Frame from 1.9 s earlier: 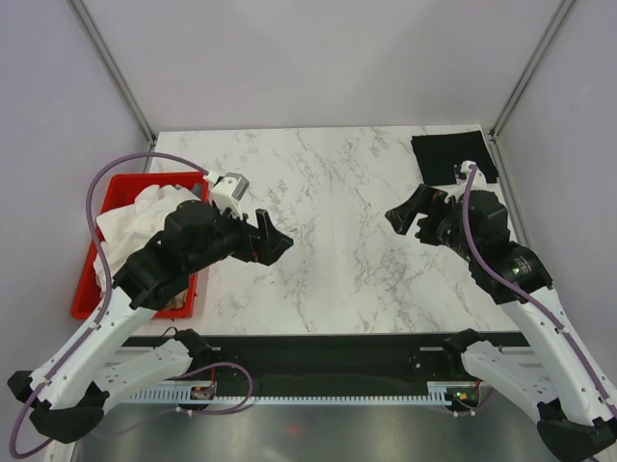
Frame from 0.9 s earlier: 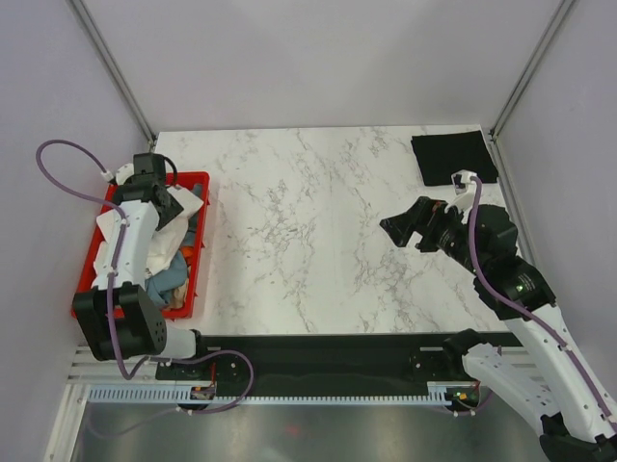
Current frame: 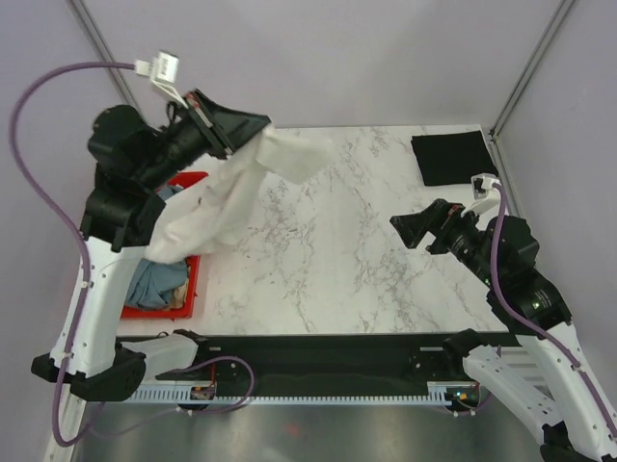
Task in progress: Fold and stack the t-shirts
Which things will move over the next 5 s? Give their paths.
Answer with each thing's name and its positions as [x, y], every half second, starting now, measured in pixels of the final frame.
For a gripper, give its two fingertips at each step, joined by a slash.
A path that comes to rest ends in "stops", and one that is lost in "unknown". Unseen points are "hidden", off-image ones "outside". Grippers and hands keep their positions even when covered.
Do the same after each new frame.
white t-shirt with red Coca-Cola print: [227, 194] [274, 250] [344, 250] [359, 250] [359, 250] [359, 250] [359, 249] [364, 247] [367, 247] [369, 247] [373, 247]
robot's left gripper: [271, 116]/[271, 116] [377, 207]/[377, 207] [393, 170]/[393, 170] [326, 260]/[346, 258] [285, 271]/[305, 265] [283, 280]/[298, 276] [288, 267]/[288, 267] [256, 211]/[257, 210] [281, 272]/[295, 269] [303, 274]/[317, 272] [317, 276]/[317, 276]
robot's right gripper: [392, 217]/[418, 218] [400, 221]/[427, 226] [410, 222]/[438, 227] [407, 236]/[436, 248] [401, 280]/[416, 288] [402, 295]/[415, 302] [414, 281]/[414, 281] [446, 193]/[446, 193] [451, 199]/[451, 199] [447, 209]/[447, 209] [449, 212]/[449, 212]

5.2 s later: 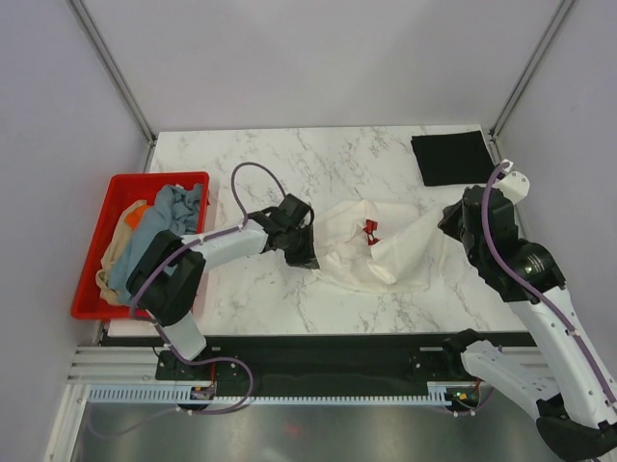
white t-shirt with red Coca-Cola print: [375, 246] [368, 238] [360, 240] [354, 244] [354, 193] [357, 201] [361, 210] [362, 212] [362, 212] [358, 214] [349, 221]
robot's left gripper: [317, 266]/[317, 266] [250, 149]/[250, 149] [251, 238]/[251, 238] [254, 230]/[254, 230] [269, 121]/[269, 121] [261, 182]/[274, 178] [303, 216]/[314, 214] [292, 230]/[304, 229] [284, 222]/[296, 223] [291, 220]/[291, 220] [275, 193]/[275, 193]
robot's right gripper: [446, 209]/[446, 209] [503, 131]/[503, 131] [474, 216]/[474, 216] [464, 226]/[464, 226] [485, 159]/[485, 159] [456, 225]/[456, 225] [447, 227]/[447, 227] [445, 224]/[445, 224] [441, 225]/[441, 225] [441, 225]/[441, 225] [459, 179]/[459, 179]

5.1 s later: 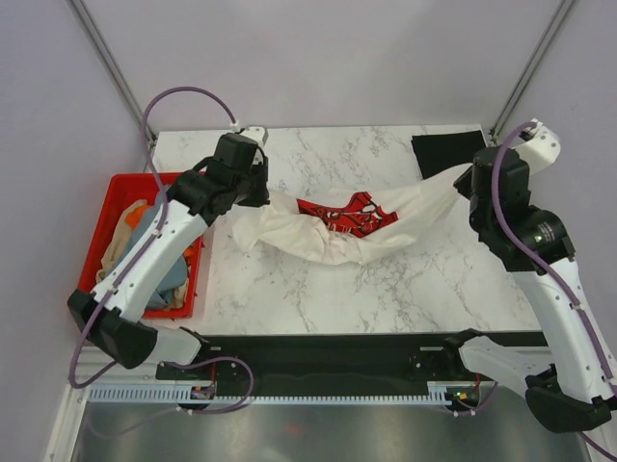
white t-shirt with red Coca-Cola print: [347, 222] [350, 227] [338, 216] [311, 217] [290, 220] stops
robot's left gripper: [266, 194]/[266, 194] [240, 187]/[240, 187] [231, 182]/[231, 182] [219, 207]/[219, 207] [265, 296]/[265, 296] [249, 274]/[259, 269] [228, 258]/[241, 253] [250, 289]/[264, 285] [254, 308]/[268, 304] [255, 309]/[269, 305] [253, 303]/[268, 298]
robot's right gripper: [472, 168]/[472, 168] [492, 155]/[492, 155] [433, 128]/[433, 128] [368, 69]/[368, 69] [370, 132]/[383, 137] [324, 226]/[336, 227] [286, 305]/[293, 303] [288, 296]/[296, 294] [279, 290]/[288, 288] [269, 288]/[277, 287] [275, 287]/[275, 287]

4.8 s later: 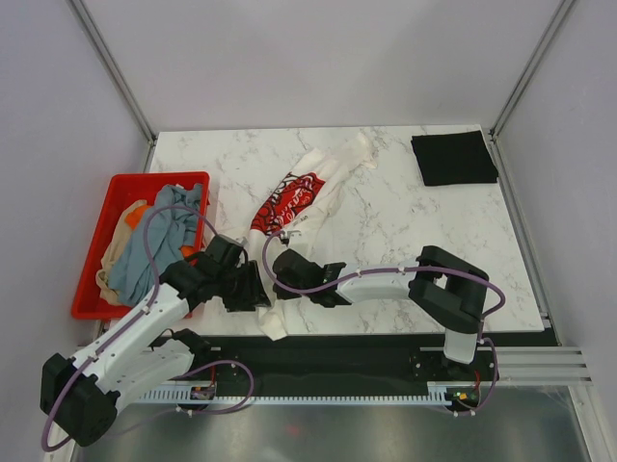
white t-shirt with red Coca-Cola print: [286, 224] [292, 223] [333, 234] [347, 237] stops
robot's left gripper: [255, 307]/[269, 303] [253, 292]/[271, 286] [280, 274]/[297, 269] [286, 260]/[303, 255] [290, 253]/[290, 253] [269, 262]/[294, 255] [256, 257]/[277, 249] [247, 275]/[265, 263] [233, 275]/[246, 265] [232, 276]/[243, 268] [243, 262]/[243, 262]
robot's right gripper: [275, 287]/[275, 287] [307, 279]/[307, 279] [401, 251]/[401, 251] [428, 224]/[441, 229] [447, 270]/[462, 282] [443, 286]/[452, 296] [449, 292]/[449, 292] [470, 256]/[470, 256] [461, 263]/[461, 263] [455, 262]/[455, 262] [442, 278]/[446, 283]

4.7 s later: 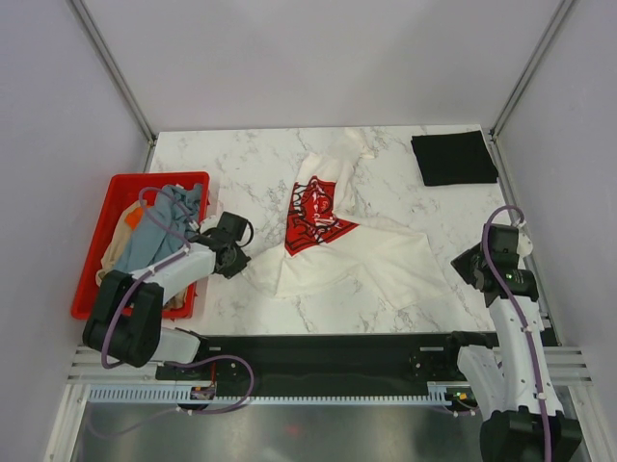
white t-shirt with red Coca-Cola print: [347, 237] [347, 237] [347, 237] [347, 237] [347, 237] [366, 202] [376, 230] [358, 254] [358, 130] [366, 142] [359, 228]
robot's left gripper: [240, 268]/[240, 268] [246, 257]/[246, 257] [248, 263]/[248, 263] [248, 262]/[248, 262] [250, 260]/[250, 260] [240, 158]/[240, 158] [183, 150]/[183, 150] [235, 123]/[235, 123] [211, 29]/[211, 29] [217, 132]/[217, 132] [244, 251]/[244, 251]
robot's right gripper: [454, 264]/[454, 264] [439, 289]/[443, 295] [445, 287]/[450, 294] [447, 287]/[452, 294] [452, 284]/[452, 284] [520, 169]/[520, 169] outside [508, 114]/[508, 114] outside [550, 102]/[550, 102] [492, 261]/[492, 261]

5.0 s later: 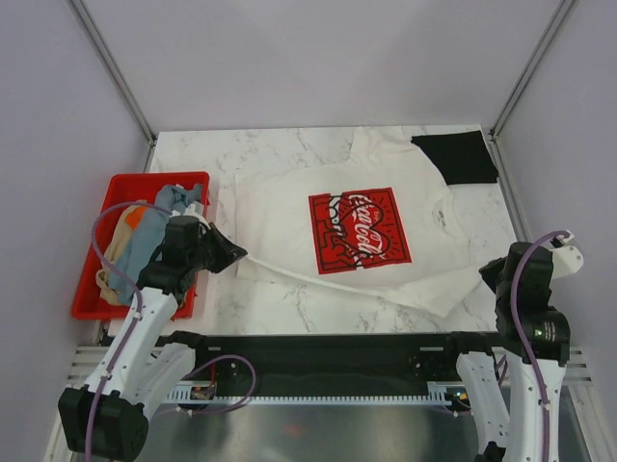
white t-shirt with red Coca-Cola print: [359, 229] [356, 232] [354, 228] [352, 221] [348, 218] [350, 217] [353, 221] [353, 230] [353, 235] [351, 232] [348, 222]
robot's left gripper: [244, 251]/[244, 251] [241, 266]/[241, 266] [232, 271]/[232, 271] [222, 274]/[222, 274] [228, 267]/[228, 267] [227, 242]/[227, 242] [224, 254]/[224, 254] [238, 278]/[238, 278] [240, 291]/[240, 291] [230, 286]/[230, 286] [227, 276]/[227, 276]
robot's right gripper: [492, 261]/[492, 261] [486, 285]/[486, 285] [475, 262]/[475, 262] [466, 223]/[466, 223] [450, 203]/[450, 203] [483, 202]/[483, 202] [491, 250]/[491, 250] [476, 286]/[476, 286] [492, 274]/[492, 274] [466, 250]/[466, 250] [453, 207]/[453, 207]

